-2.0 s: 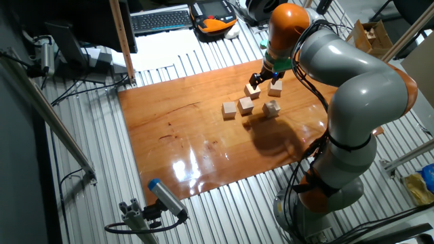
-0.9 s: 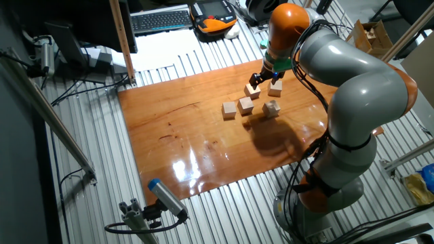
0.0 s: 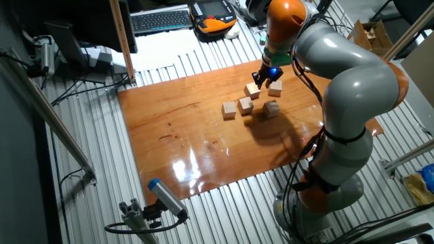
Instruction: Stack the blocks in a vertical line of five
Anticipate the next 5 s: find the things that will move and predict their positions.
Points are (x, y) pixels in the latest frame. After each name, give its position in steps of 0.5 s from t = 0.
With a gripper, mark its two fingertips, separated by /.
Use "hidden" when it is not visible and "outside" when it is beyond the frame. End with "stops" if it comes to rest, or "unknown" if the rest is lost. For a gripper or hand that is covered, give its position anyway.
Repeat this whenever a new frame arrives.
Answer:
gripper: (258, 87)/(265, 86) (261, 87)/(262, 87) (261, 87)/(261, 87) (260, 86)/(260, 86) (257, 87)/(257, 87) (255, 88)/(255, 88) (252, 89)/(252, 89) (248, 91)/(248, 91) stops

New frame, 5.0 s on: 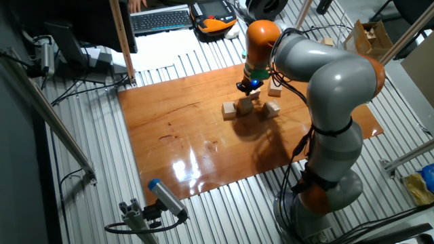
gripper: (246, 93)/(246, 93) (246, 92)/(246, 92) (246, 92)/(246, 92) (245, 92)/(245, 92) (246, 92)/(246, 92) (245, 93)/(245, 93) (246, 92)/(246, 92) (243, 93)/(243, 93) (242, 95)/(242, 95) (238, 96)/(243, 95) (236, 96)/(246, 95)

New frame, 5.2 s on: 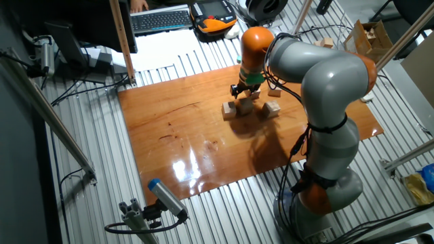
wooden cube block: (245, 106) (245, 106) (245, 106) (245, 106) (245, 106) (245, 106) (245, 106) (245, 106) (246, 104) (248, 100) (249, 97)
gripper: (236, 96)/(248, 94) (238, 97)/(250, 94) (238, 98)/(250, 95) (238, 101)/(251, 97) (239, 102)/(251, 99) (238, 103)/(251, 100) (238, 104)/(251, 101) (240, 104)/(249, 102) (241, 103)/(250, 100) (243, 99)/(253, 97) (245, 94)/(255, 91)

